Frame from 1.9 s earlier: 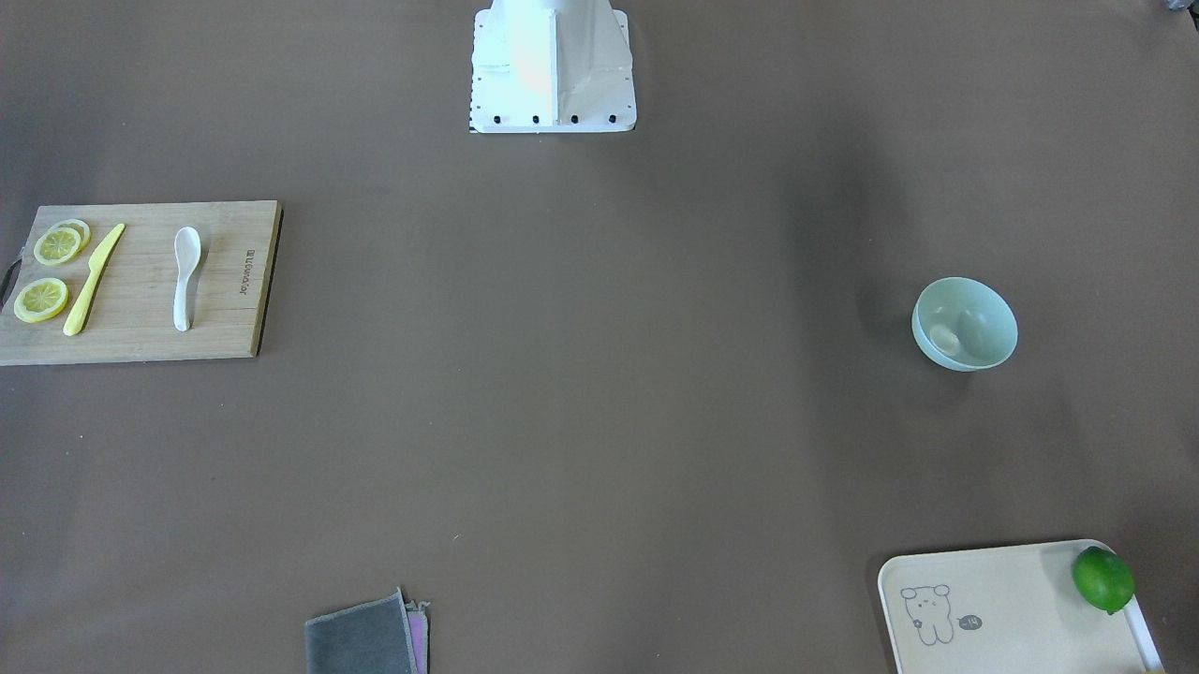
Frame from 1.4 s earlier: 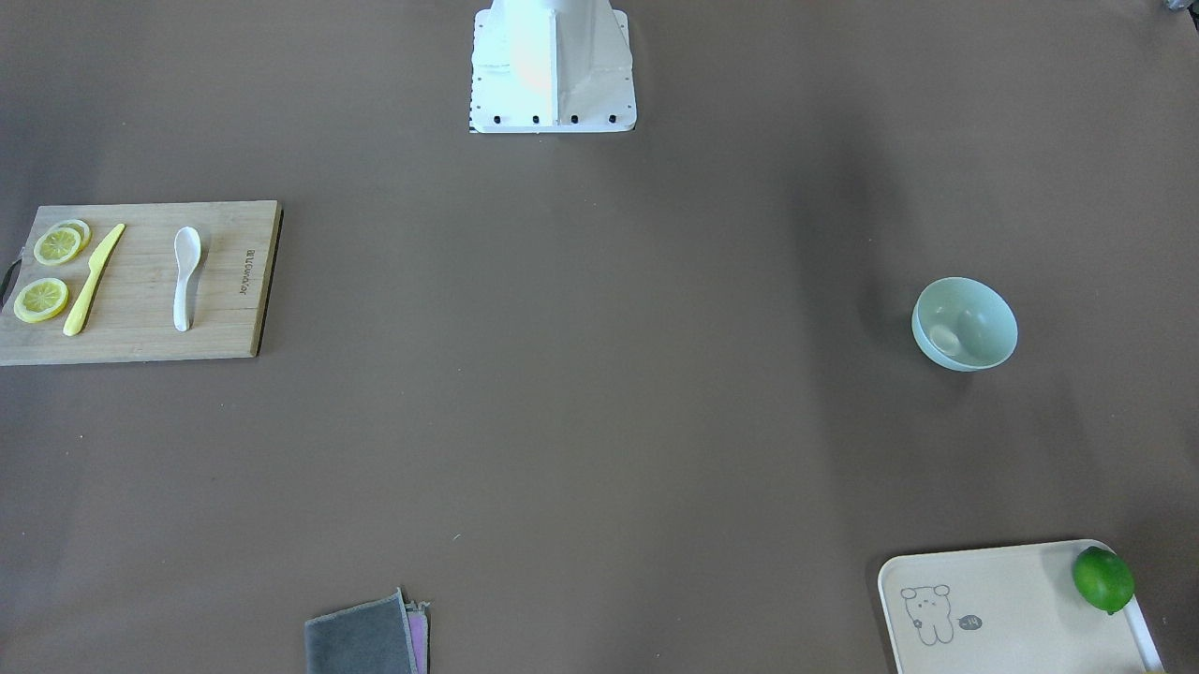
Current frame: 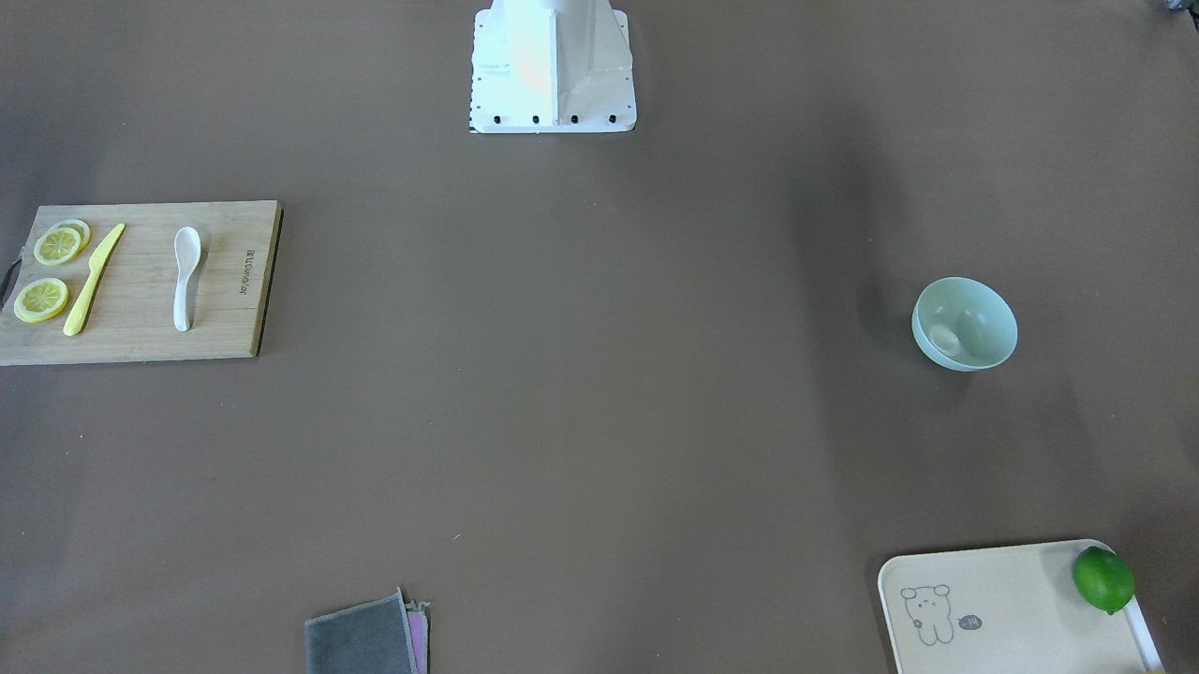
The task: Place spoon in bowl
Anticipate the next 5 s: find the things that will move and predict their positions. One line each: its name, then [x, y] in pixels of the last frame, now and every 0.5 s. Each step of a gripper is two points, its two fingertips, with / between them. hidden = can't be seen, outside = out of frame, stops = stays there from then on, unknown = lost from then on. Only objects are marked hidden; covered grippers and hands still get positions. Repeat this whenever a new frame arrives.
light green bowl: [965, 324] [965, 324] [965, 324] [965, 324] [965, 324] [965, 324] [965, 324] [965, 324] [965, 324] [965, 324] [905, 326]
robot's left gripper: outside outside outside outside outside/[1186, 249] [1145, 297]/[1077, 288] [1096, 318]/[1030, 307] [1068, 332]/[1008, 319] [1047, 333]/[1000, 323] [1026, 331]/[1000, 325] [1014, 329]/[1005, 327]

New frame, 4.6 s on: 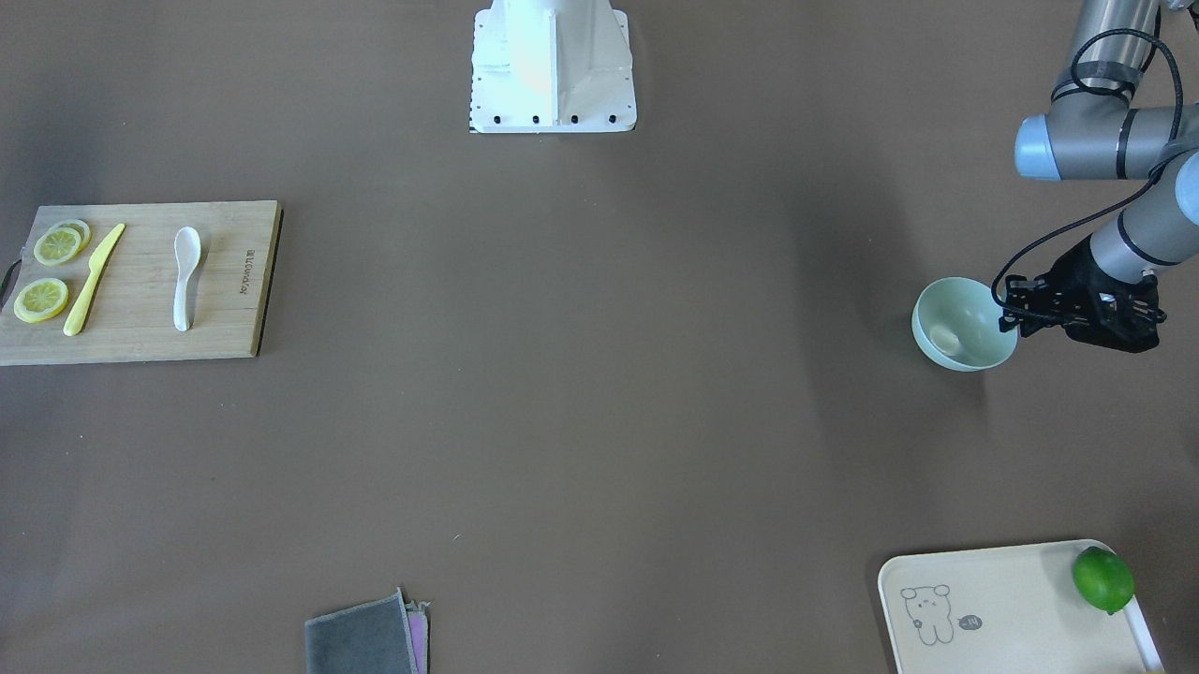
light green bowl: [965, 324] [895, 326] [826, 328] [756, 329] [665, 316] [573, 301] [542, 296] [532, 294] stops
white spoon: [185, 275] [185, 275] [185, 275] [185, 275] [185, 275] [185, 275] [185, 275] [185, 275] [185, 275] [185, 275] [222, 284]
robot's left gripper: [1023, 330]/[1001, 326] [1011, 328]/[1007, 327] [970, 325]/[968, 325] [814, 326]/[812, 326] [677, 308]/[674, 308] [613, 295]/[611, 295] [588, 295]/[586, 295] [584, 292]/[581, 292] [585, 291]/[580, 291] [600, 290]/[565, 289] [621, 299]/[584, 298]
robot's right gripper: outside outside outside [89, 249]/[17, 273] [185, 261]/[117, 279] [197, 269]/[133, 285] [198, 282]/[142, 295] [201, 290]/[149, 302] [205, 289]/[159, 300] [204, 291]/[171, 298] [199, 292]/[188, 295]

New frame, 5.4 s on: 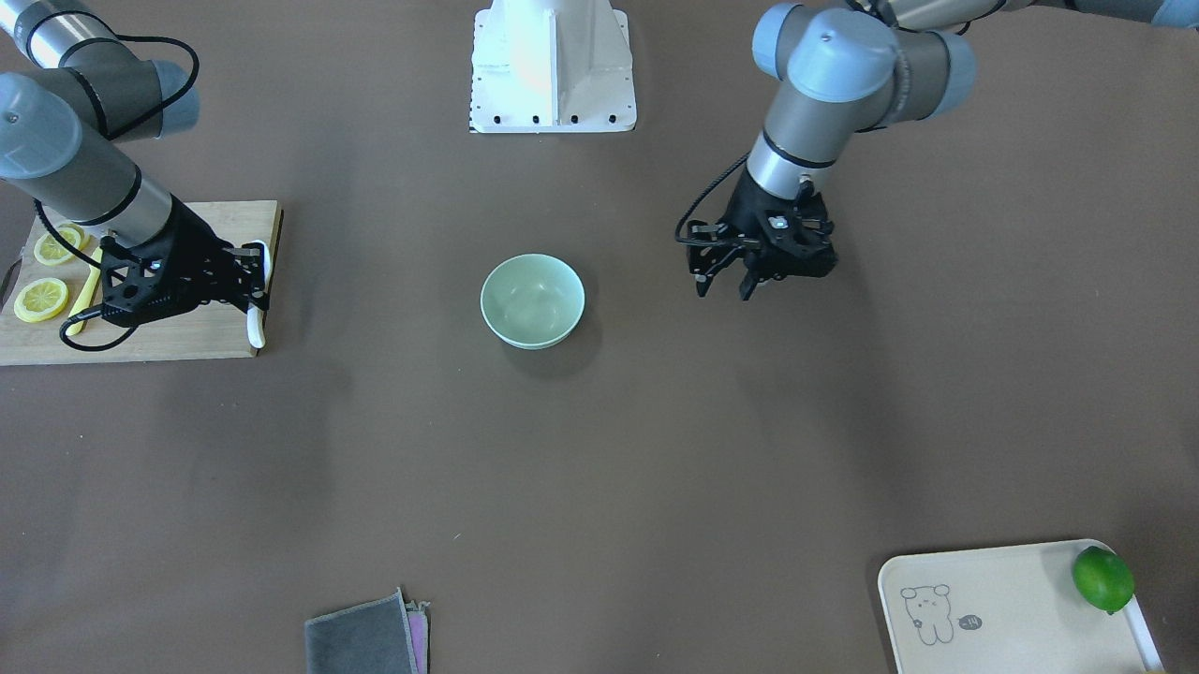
white spoon: [257, 292] [384, 311] [505, 329] [524, 322] stops
robot's left gripper: [738, 297]/[698, 294] [900, 306]/[858, 299] [945, 306]/[901, 297] [950, 306]/[905, 298] [989, 303]/[944, 295] [1150, 296]/[1101, 284] outside outside outside outside outside
robot's right gripper: [262, 307]/[251, 310] [426, 323]/[414, 324] [515, 350]/[503, 349] [535, 335]/[487, 332] [463, 320]/[392, 322] [221, 332]/[142, 346] outside outside outside outside outside

